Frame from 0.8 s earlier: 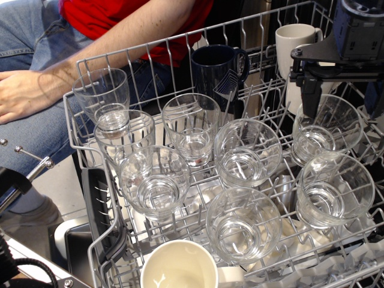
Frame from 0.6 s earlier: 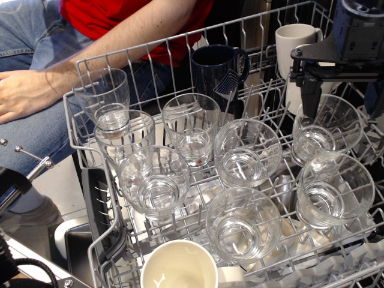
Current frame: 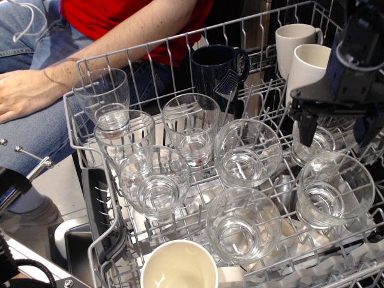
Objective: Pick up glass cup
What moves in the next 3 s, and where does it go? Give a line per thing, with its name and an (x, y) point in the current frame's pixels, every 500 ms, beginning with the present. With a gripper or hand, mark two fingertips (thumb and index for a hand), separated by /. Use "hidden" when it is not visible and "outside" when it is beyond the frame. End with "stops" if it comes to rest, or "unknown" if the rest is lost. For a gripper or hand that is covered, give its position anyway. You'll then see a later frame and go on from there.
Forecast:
black robot gripper: (306, 145)/(362, 145) (296, 164)/(345, 160) (295, 176)/(340, 171) (292, 186)/(334, 181) (286, 198)/(327, 193) (294, 210)/(320, 205) (303, 208)/(319, 202)
human hand on the left: outside (14, 2)/(8, 12) (6, 2)/(7, 16) (2, 5)/(10, 19) (4, 12)/(17, 22) (6, 15)/(20, 22) (2, 1)/(11, 6)

